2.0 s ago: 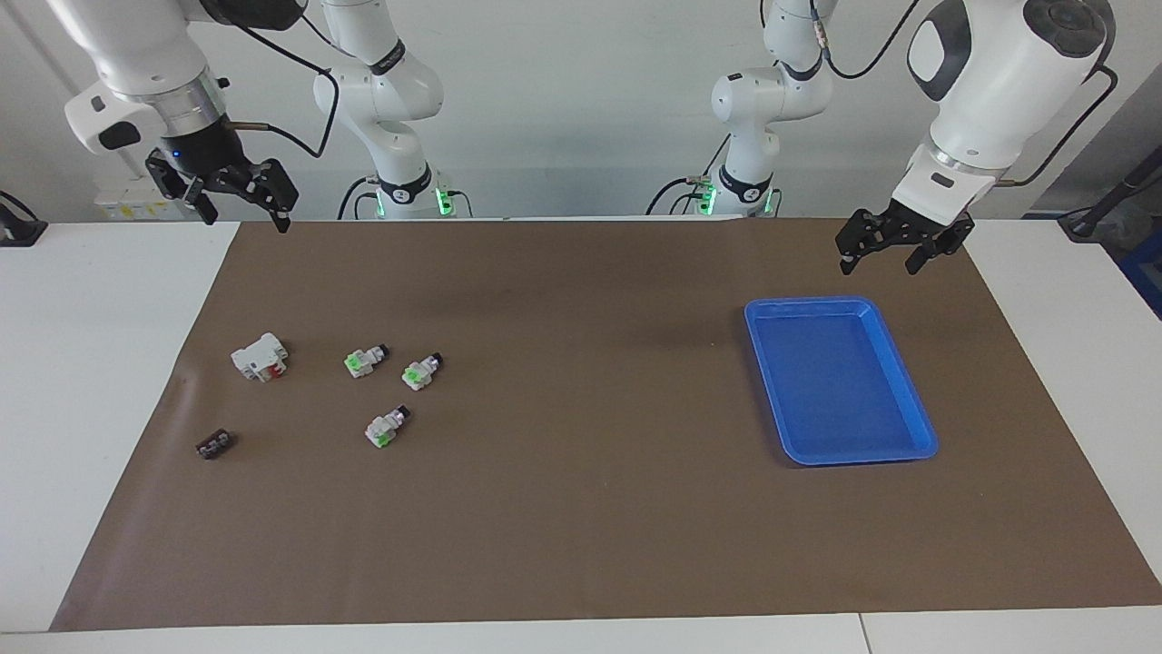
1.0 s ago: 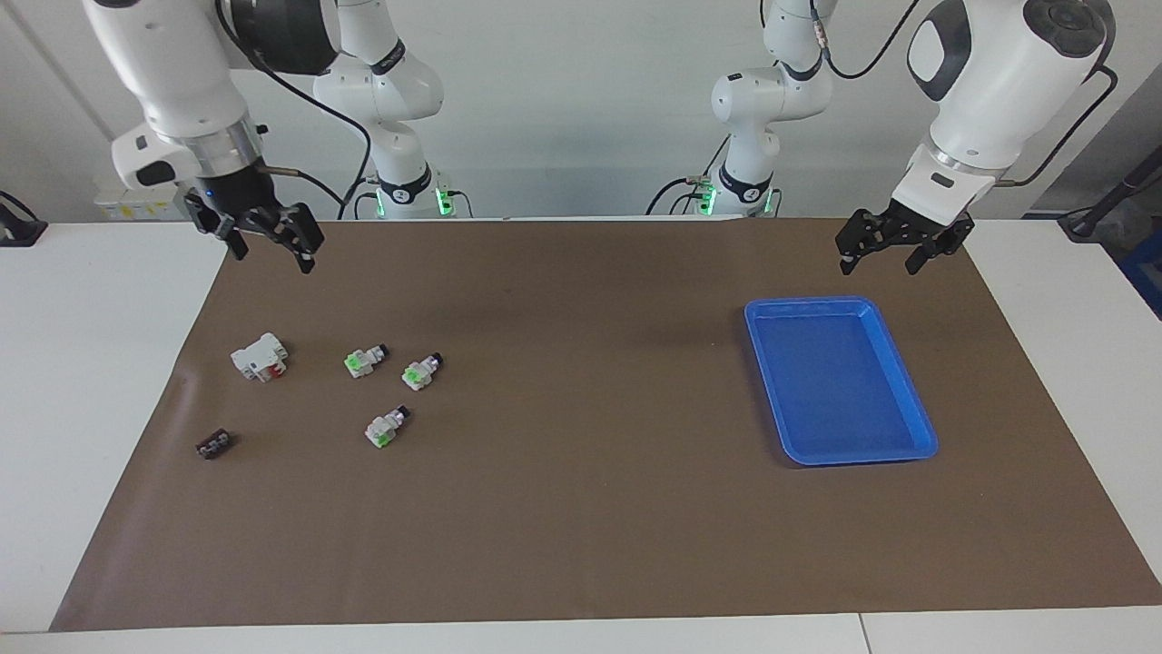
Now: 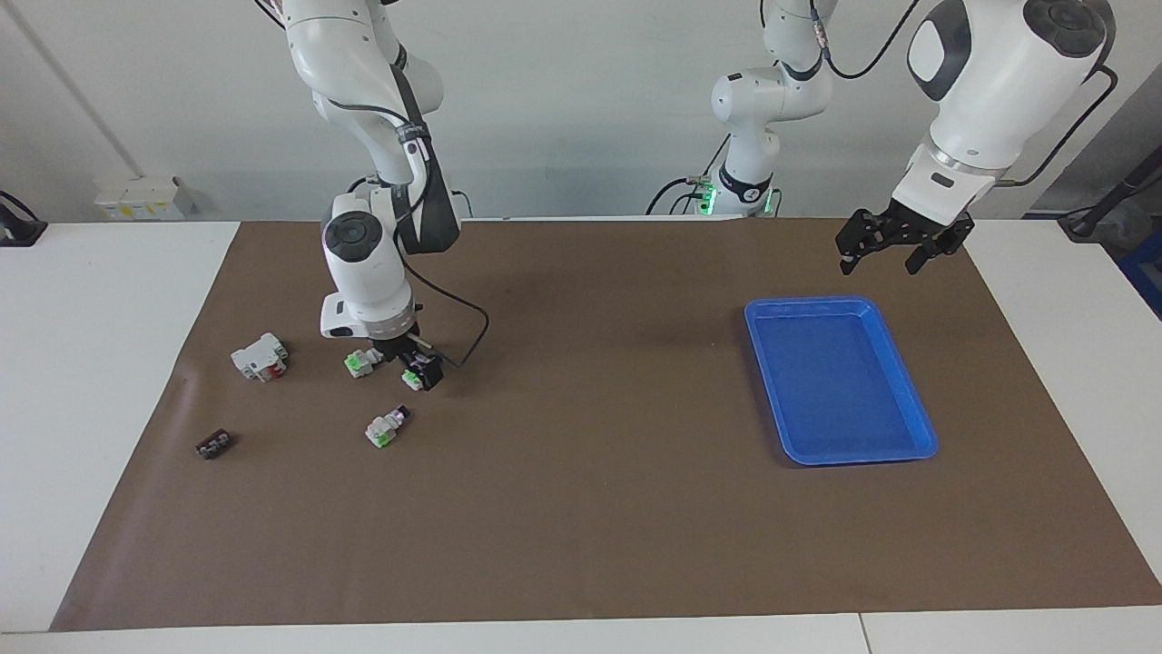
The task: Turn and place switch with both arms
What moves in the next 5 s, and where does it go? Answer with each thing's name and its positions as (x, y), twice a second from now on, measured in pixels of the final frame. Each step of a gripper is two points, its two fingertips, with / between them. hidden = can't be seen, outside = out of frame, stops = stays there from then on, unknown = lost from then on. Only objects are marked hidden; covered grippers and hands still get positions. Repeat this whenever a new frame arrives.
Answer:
white and green rotary switch: (421, 372) (421, 372) (420, 372) (442, 359) (501, 292) (593, 249) (667, 234) (686, 236) stops
robot's left gripper: (848, 269)/(910, 268) (848, 269)/(910, 268) (849, 269)/(910, 268) (849, 269)/(910, 268) (849, 269)/(910, 267) (849, 269)/(910, 267) (848, 269)/(909, 267) (810, 251)/(865, 258) (754, 221)/(787, 227) (750, 212)/(759, 208) (718, 230)/(721, 215)
robot's right gripper: (393, 361)/(429, 387) (401, 361)/(434, 387) (407, 367)/(428, 385) (433, 362)/(443, 376) (493, 294)/(500, 312) (587, 252)/(589, 272) (660, 239)/(663, 257) (679, 241)/(685, 257) stops

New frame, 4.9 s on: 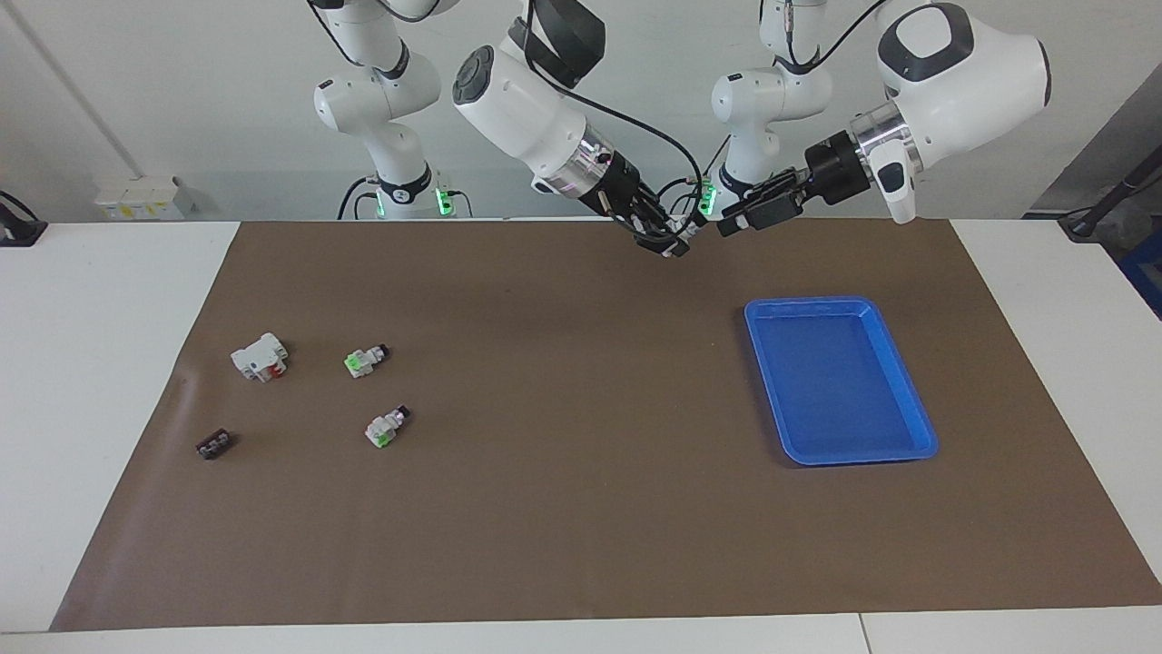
robot's left gripper: (722, 230)/(726, 217) (725, 223)/(724, 204) (713, 224)/(711, 201) (691, 229)/(690, 209) (700, 231)/(697, 210) (701, 230)/(698, 209) (699, 225)/(697, 212) (698, 221)/(697, 217) (696, 220)/(697, 217) (689, 217)/(692, 217) (685, 214)/(688, 217)

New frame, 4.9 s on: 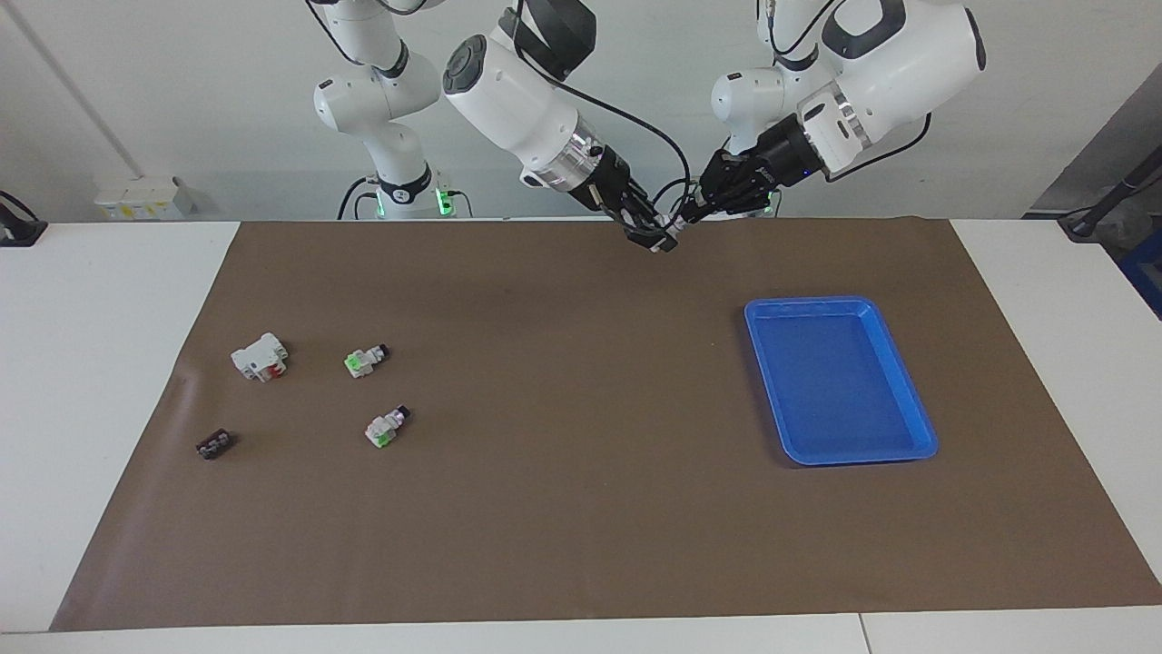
white and green rotary switch: (672, 231) (670, 231) (668, 229) (656, 220) (671, 234) (723, 258) (797, 290) (838, 322) (855, 350) stops
robot's left gripper: (685, 215)/(689, 217) (682, 213)/(686, 217) (680, 212)/(684, 216) (670, 208)/(674, 213) (666, 209)/(670, 213) (736, 247)/(741, 250) (817, 273)/(823, 273) (848, 305)/(853, 305) (867, 335)/(873, 335) (863, 320)/(902, 319) (803, 256)/(864, 258)
robot's right gripper: (666, 230)/(672, 246) (663, 229)/(670, 246) (661, 229)/(668, 245) (656, 225)/(667, 249) (642, 218)/(671, 244) (569, 239)/(609, 252) (430, 293)/(479, 302) (322, 285)/(384, 288) (239, 234)/(307, 240) (246, 240)/(315, 246) (250, 242)/(317, 248)

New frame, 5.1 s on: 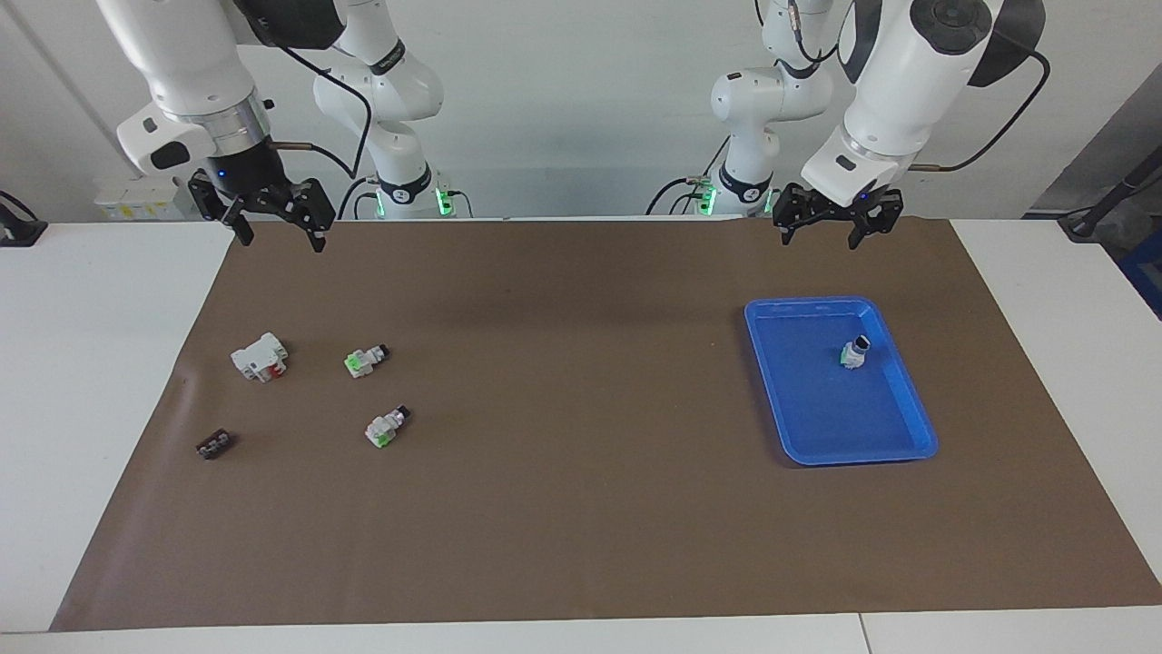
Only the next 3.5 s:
robot's left gripper: (789, 240)/(851, 243) (799, 210)/(865, 215) (805, 237)/(869, 240) (798, 245)/(859, 242) stops

